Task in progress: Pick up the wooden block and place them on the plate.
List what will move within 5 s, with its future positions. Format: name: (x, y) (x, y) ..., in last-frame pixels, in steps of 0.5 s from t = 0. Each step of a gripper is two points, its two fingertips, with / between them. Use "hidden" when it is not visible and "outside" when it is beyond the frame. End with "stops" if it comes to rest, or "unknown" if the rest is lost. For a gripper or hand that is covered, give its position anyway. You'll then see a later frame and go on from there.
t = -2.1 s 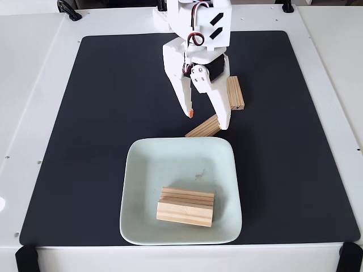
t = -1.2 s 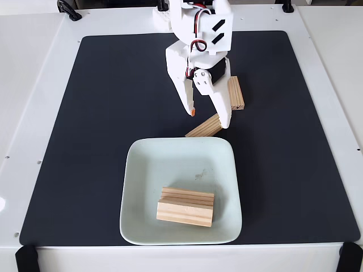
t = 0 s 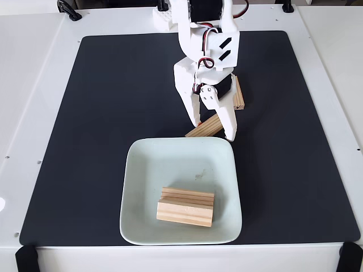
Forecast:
wooden block: (206, 127) (205, 126) (206, 124) (212, 114) (218, 103) (225, 91) (192, 155) (184, 175) (181, 184) (179, 194) (180, 224)
gripper: (201, 131)/(229, 145) (202, 131)/(211, 135) (206, 128)/(215, 132) (208, 89)/(216, 92) (222, 68)/(232, 69) (220, 96)/(227, 98) (190, 159)/(193, 164) (186, 180)/(187, 185) (181, 188)/(181, 194) (181, 189)/(182, 200) (181, 183)/(182, 206)

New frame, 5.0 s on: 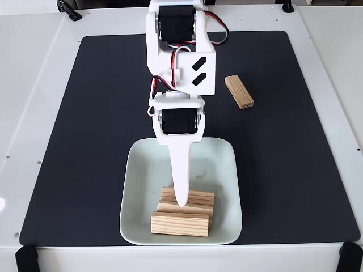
gripper: (181, 183)/(182, 206) (210, 118)/(214, 122) (225, 82)/(225, 82) (215, 64)/(215, 64) (215, 73)/(241, 72) (214, 82)/(251, 80) (214, 92)/(251, 91) (221, 95)/(257, 93) (227, 99)/(263, 96) (227, 100)/(252, 98) (230, 100)/(239, 99)

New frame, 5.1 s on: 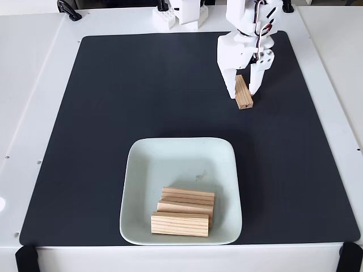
wooden block: (242, 92) (231, 71) (210, 73) (187, 107) (179, 126) (176, 141) (173, 155) (175, 171) (174, 175) stops
gripper: (230, 100)/(239, 99) (225, 73)/(234, 72) (212, 67)/(221, 67) (182, 103)/(185, 105) (149, 149)/(147, 152) (157, 153)/(155, 157) (168, 160)/(168, 166) (167, 161)/(165, 178) (168, 160)/(166, 169) (173, 129)/(173, 129) (172, 50)/(172, 50)

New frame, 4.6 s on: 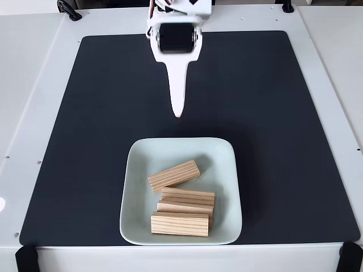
gripper: (175, 113)/(175, 113) (172, 24)/(172, 23) outside (178, 32)/(178, 32) (182, 64)/(182, 64) stops

